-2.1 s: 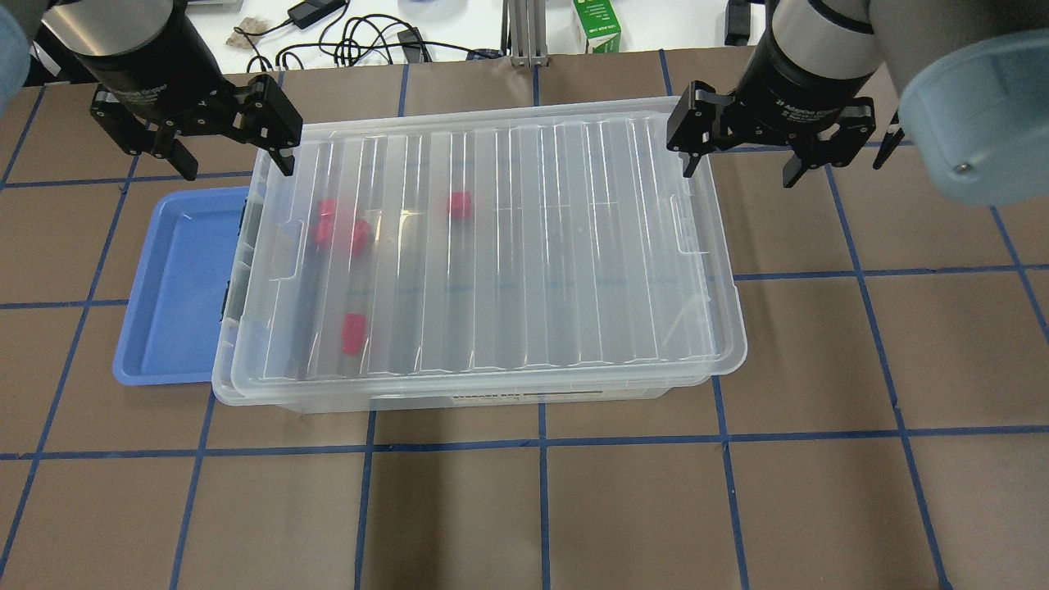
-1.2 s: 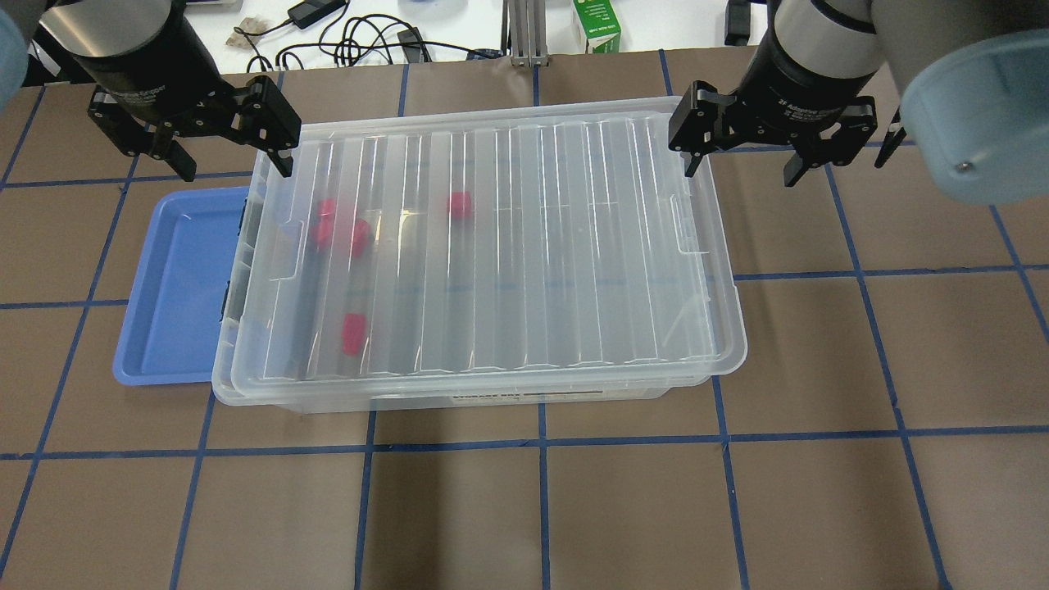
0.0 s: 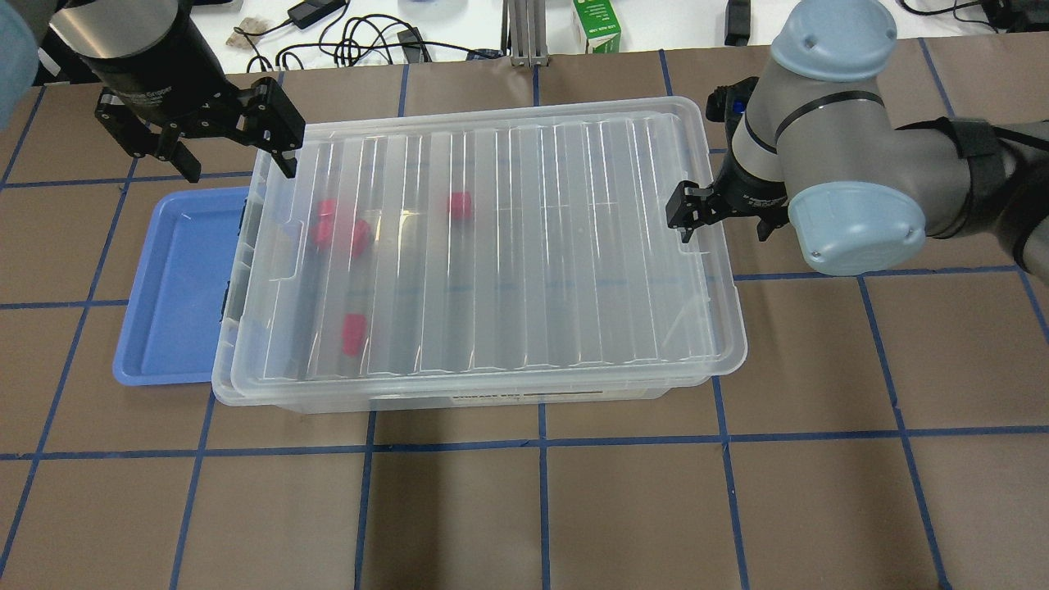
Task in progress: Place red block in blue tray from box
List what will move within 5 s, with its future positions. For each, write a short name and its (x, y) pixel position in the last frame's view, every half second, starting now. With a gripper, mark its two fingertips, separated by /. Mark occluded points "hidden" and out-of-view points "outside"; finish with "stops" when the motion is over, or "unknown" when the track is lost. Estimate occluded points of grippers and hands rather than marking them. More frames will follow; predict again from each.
clear plastic lid: (485, 243) (485, 243) (527, 239) (574, 236) (635, 232) (650, 230) stops
robot's left gripper: (202, 175)/(289, 170) (201, 175)/(289, 170) (200, 174)/(289, 169) (200, 174)/(288, 169) (199, 174)/(287, 168) (199, 174)/(287, 168) (200, 174)/(288, 169) (226, 199)/(309, 197) (268, 254)/(337, 254) (288, 292)/(354, 293) (309, 314)/(370, 316)
robot's right gripper: (689, 231)/(759, 231) (707, 228)/(778, 225) (750, 223)/(823, 213) (817, 216)/(894, 210) (867, 214)/(947, 214) (877, 210)/(958, 212) (891, 181)/(980, 182) (839, 172)/(937, 175) (751, 163)/(846, 163) (744, 155)/(839, 155) (745, 155)/(840, 154)

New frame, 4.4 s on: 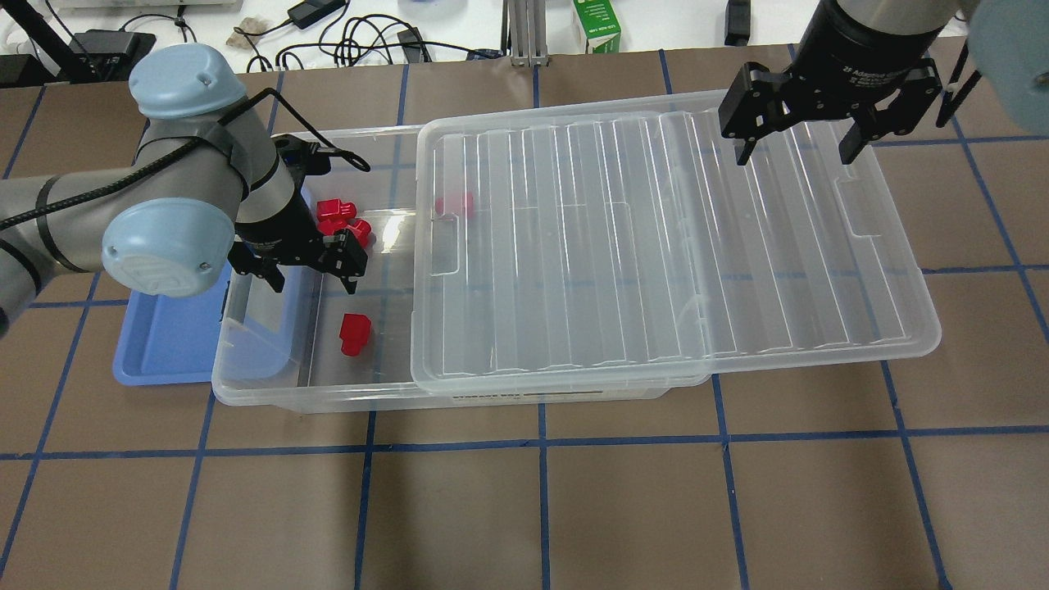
red block: (354, 333) (354, 333) (354, 333) (354, 333) (350, 317) (346, 301) (304, 279) (225, 249) (175, 237) (188, 263) (201, 288)
robot's left gripper: (285, 285)/(351, 286) (305, 312)/(367, 313) (318, 314)/(379, 316) (320, 322)/(379, 324) (328, 335)/(382, 336) (346, 325)/(367, 326) (330, 277)/(353, 278) (267, 234)/(293, 234) (144, 243)/(169, 243) (157, 281)/(178, 280) (178, 291)/(199, 291)
robot's right gripper: (744, 155)/(839, 156) (745, 155)/(840, 155) (745, 155)/(840, 155) (746, 156)/(841, 156) (746, 156)/(841, 156) (746, 158)/(841, 158) (745, 158)/(840, 159) (745, 160)/(840, 160) (767, 154)/(862, 156) (904, 145)/(1002, 149) (965, 189)/outside

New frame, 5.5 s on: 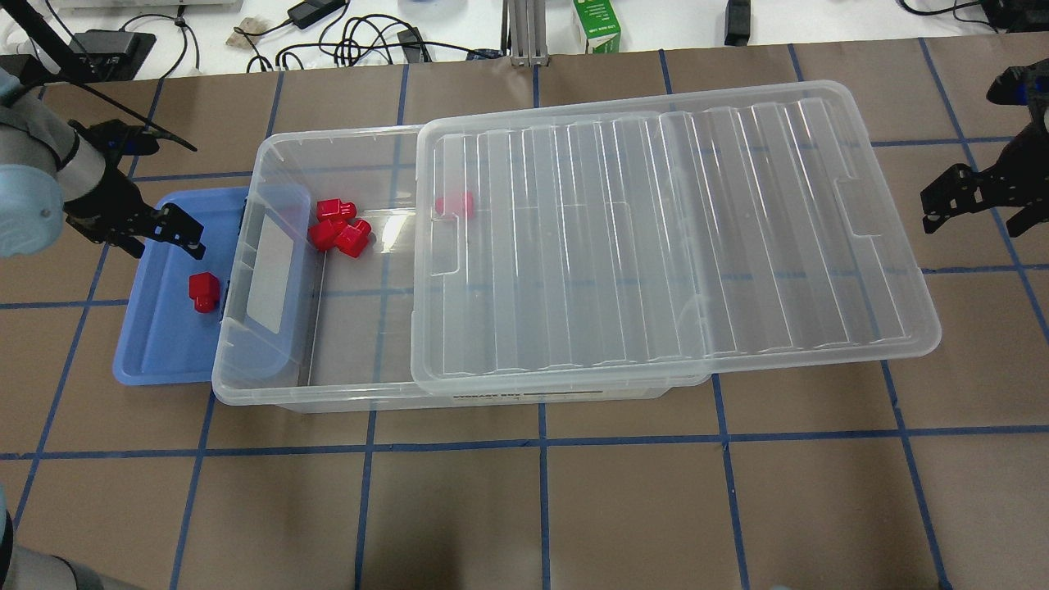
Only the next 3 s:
clear plastic lid: (654, 229) (627, 231) (554, 238) (498, 244) (468, 247) stops
robot's left gripper: (144, 253)/(201, 254) (139, 185)/(213, 185) (223, 170)/(303, 176) (236, 175)/(318, 176) stops
robot's right gripper: (931, 224)/(1010, 228) (876, 225)/(949, 230) (798, 225)/(869, 226) (740, 235)/(808, 231) (711, 223)/(780, 217) (727, 173)/(810, 169) (683, 183)/(773, 184)

